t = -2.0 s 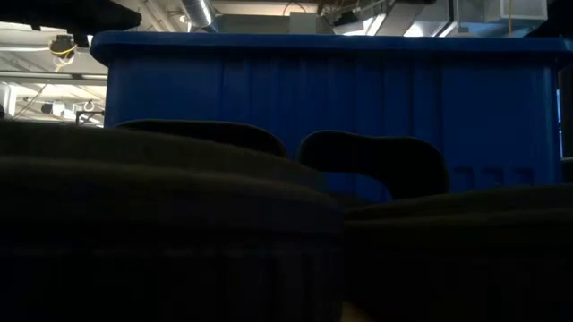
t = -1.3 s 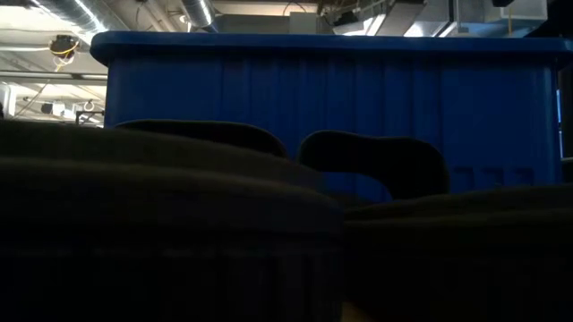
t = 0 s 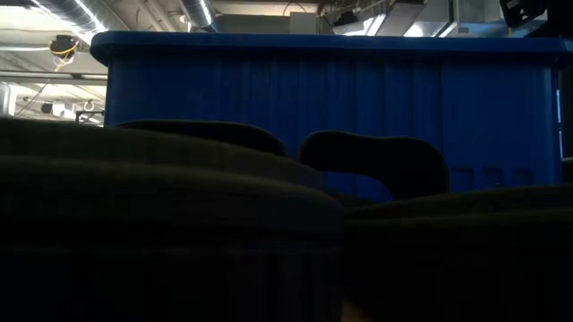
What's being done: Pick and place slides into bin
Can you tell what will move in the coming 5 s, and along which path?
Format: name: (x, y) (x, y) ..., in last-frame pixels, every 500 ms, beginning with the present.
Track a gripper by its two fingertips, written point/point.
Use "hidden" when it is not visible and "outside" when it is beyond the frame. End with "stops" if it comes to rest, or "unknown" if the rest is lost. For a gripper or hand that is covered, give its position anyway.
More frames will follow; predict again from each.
right gripper: outside outside outside outside outside outside (501, 76)/(528, 76) (501, 76)/(528, 76) (498, 80)/(525, 80) (496, 83)/(520, 83) (495, 86)/(515, 86)

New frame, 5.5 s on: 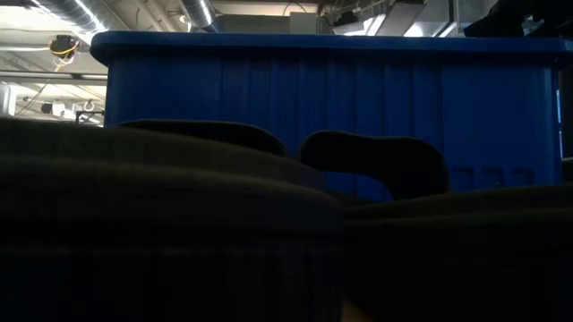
right gripper: (494, 89)/(510, 89) (494, 89)/(510, 89) (494, 89)/(510, 89) (494, 89)/(510, 89) (494, 89)/(510, 89) (494, 89)/(510, 89) (494, 89)/(510, 89) (494, 89)/(510, 89) (493, 84)/(509, 84) (492, 75)/(506, 75) (491, 66)/(503, 66)

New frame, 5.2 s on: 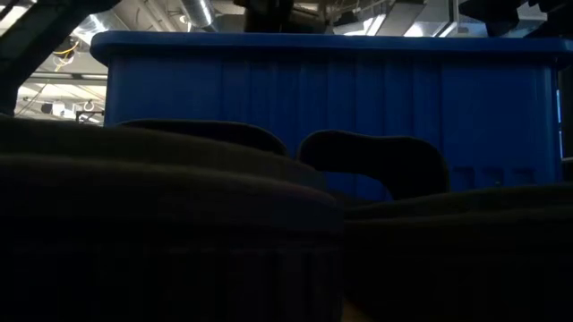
left gripper: (273, 80)/(260, 80) (271, 103)/(258, 103) (268, 125)/(255, 125) (263, 148)/(249, 148) (271, 156)/(236, 156) (273, 151)/(233, 151) (268, 126)/(227, 126) (256, 80)/(216, 80) (231, 25)/(197, 28) outside outside

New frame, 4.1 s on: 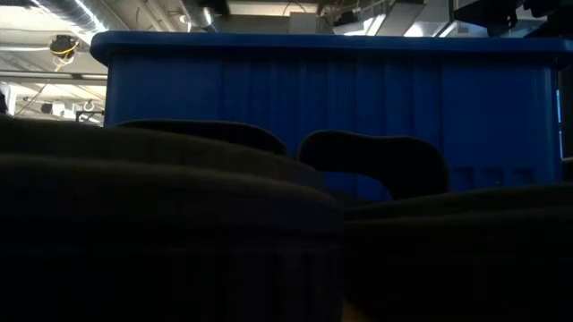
black slide sandal: hidden hidden hidden hidden hidden hidden (9, 134) (9, 77) hidden (272, 22) hidden
left gripper: (224, 14)/(192, 18) outside outside (40, 103)/(0, 100) (35, 155)/(0, 155) (28, 169)/(7, 169) (23, 145)/(5, 145) (19, 53)/(2, 53) outside (279, 2)/(263, 2) (281, 42)/(265, 42)

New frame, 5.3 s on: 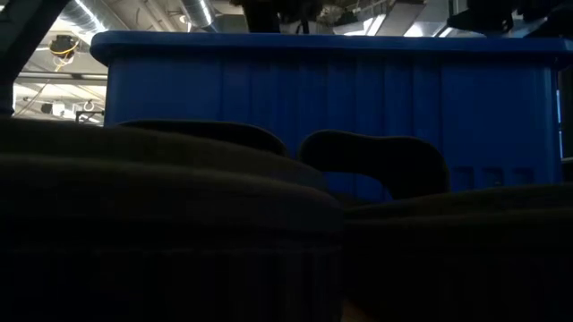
left gripper: (282, 72)/(267, 72) (277, 113)/(262, 113) (270, 135)/(255, 135) (266, 146)/(250, 146) (262, 155)/(247, 155) (261, 161)/(243, 161) (266, 161)/(237, 161) (271, 155)/(230, 155) (267, 118)/(227, 118) (264, 55)/(225, 53) outside
right gripper: (483, 72)/(494, 72) (471, 83)/(482, 83) stops

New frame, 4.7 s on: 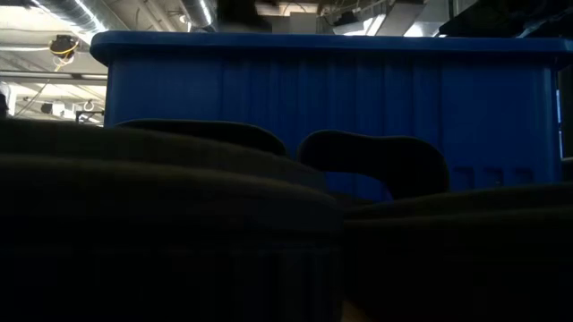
black slide sandal: (166, 224) (166, 224) (166, 224) (165, 221) (161, 209) (161, 208) (159, 181) (158, 155) (168, 125) (245, 38) (263, 4)
left gripper: (264, 29)/(226, 25) outside (215, 72)/(199, 64) (208, 89)/(196, 120) (178, 132)/(156, 136) (176, 140)/(155, 141) (182, 122)/(160, 123) (188, 104)/(166, 106) (192, 89)/(170, 91) outside outside
right gripper: (469, 82)/(480, 82) (469, 82)/(480, 82) (469, 94)/(480, 94) (469, 100)/(480, 100) stops

